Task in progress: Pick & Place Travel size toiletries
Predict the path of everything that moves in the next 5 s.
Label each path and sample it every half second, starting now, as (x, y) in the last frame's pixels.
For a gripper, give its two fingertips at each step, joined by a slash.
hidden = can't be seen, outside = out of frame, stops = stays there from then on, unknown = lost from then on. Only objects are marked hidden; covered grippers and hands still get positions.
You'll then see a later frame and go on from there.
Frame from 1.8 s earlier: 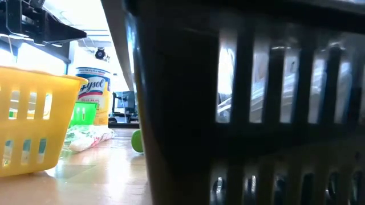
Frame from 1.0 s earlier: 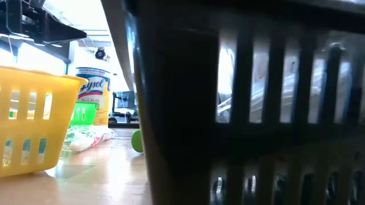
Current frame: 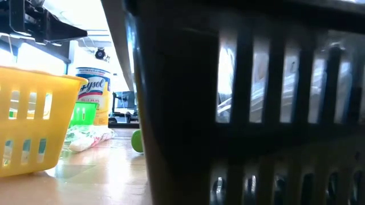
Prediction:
robot's left gripper: (88, 33)/(88, 33) (86, 16)/(86, 16) (95, 7)/(95, 7) (118, 11)/(118, 11) (186, 39)/(186, 39) (227, 99)/(228, 102) (228, 119)/(226, 123) (225, 123)/(223, 126) (224, 129)/(222, 134) (227, 130)/(227, 130) (235, 103)/(235, 103)

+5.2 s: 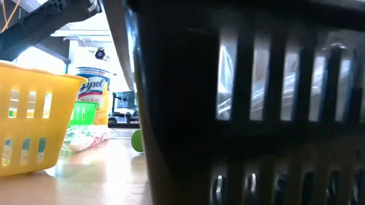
robot's left gripper: (229, 88)/(229, 88) (207, 52)/(207, 52) outside outside outside (137, 16)/(137, 16) outside outside outside outside outside
robot's right gripper: (274, 49)/(274, 49) (273, 54)/(272, 54) (271, 55)/(270, 57) (271, 53)/(270, 54) (272, 52)/(270, 54) (270, 57)/(267, 58) (264, 29)/(257, 28) (245, 8)/(236, 9) outside (233, 0)/(232, 1) (231, 4)/(230, 4)

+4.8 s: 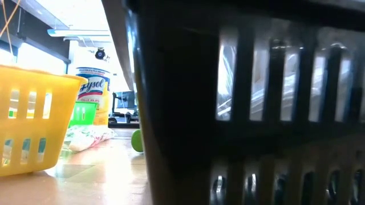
robot's left gripper: outside outside (128, 2)/outside (115, 31)/(115, 31) (110, 63)/(110, 63) (110, 64)/(110, 64) (110, 62)/(110, 62) (110, 60)/(109, 60) stops
robot's right gripper: (231, 3)/(230, 3) (230, 4)/(230, 4) (230, 4)/(230, 4) (228, 9)/(228, 9) (258, 23)/(258, 23) (291, 35)/(291, 35) outside outside outside outside outside/(360, 106)

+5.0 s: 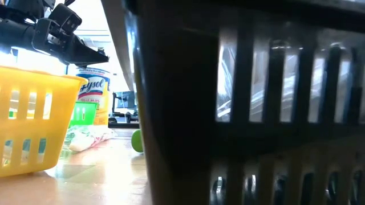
robot's right gripper: outside/(360, 106) (300, 84)/(295, 85) (268, 15)/(268, 15) (260, 38)/(260, 38) (250, 57)/(250, 57) (248, 58)/(248, 58) (218, 75)/(218, 75) (185, 91)/(182, 92) (193, 102)/(169, 96) (187, 131)/(162, 123) (184, 128)/(159, 122)

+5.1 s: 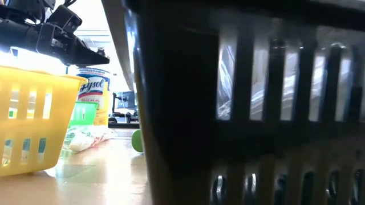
robot's left gripper: (110, 60)/(110, 60) (110, 62)/(110, 62) (110, 62)/(110, 62) (113, 46)/(113, 46) (136, 58)/(133, 46) (161, 78)/(159, 58) (166, 78)/(165, 66) (165, 73)/(163, 70) (167, 77)/(167, 75) (170, 80)/(173, 78) (176, 106)/(179, 104)
robot's right gripper: (177, 136)/(153, 129) (179, 165)/(153, 156) (170, 158)/(156, 152) (172, 110)/(163, 102) (170, 89)/(162, 79) (170, 85)/(163, 73) (170, 83)/(163, 71) (171, 82)/(164, 68) (201, 58)/(194, 57) (230, 25)/(227, 27) (241, 30)/(239, 32)

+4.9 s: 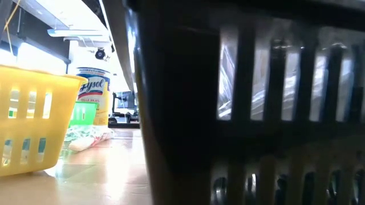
robot's left gripper: (174, 100)/(177, 98) (180, 115)/(184, 114) (174, 120)/(186, 116) (172, 93)/(183, 87) (140, 45)/(140, 41) (109, 50)/(109, 50) (106, 64)/(106, 64) stops
robot's right gripper: (241, 30)/(239, 32) (241, 32)/(239, 34) (241, 32)/(239, 33) (242, 34)/(240, 36) (243, 36)/(241, 37) (239, 45)/(237, 46) (227, 57)/(226, 59) (228, 71)/(228, 72) (233, 78)/(232, 79) (245, 95)/(244, 95) (241, 93)/(241, 93)

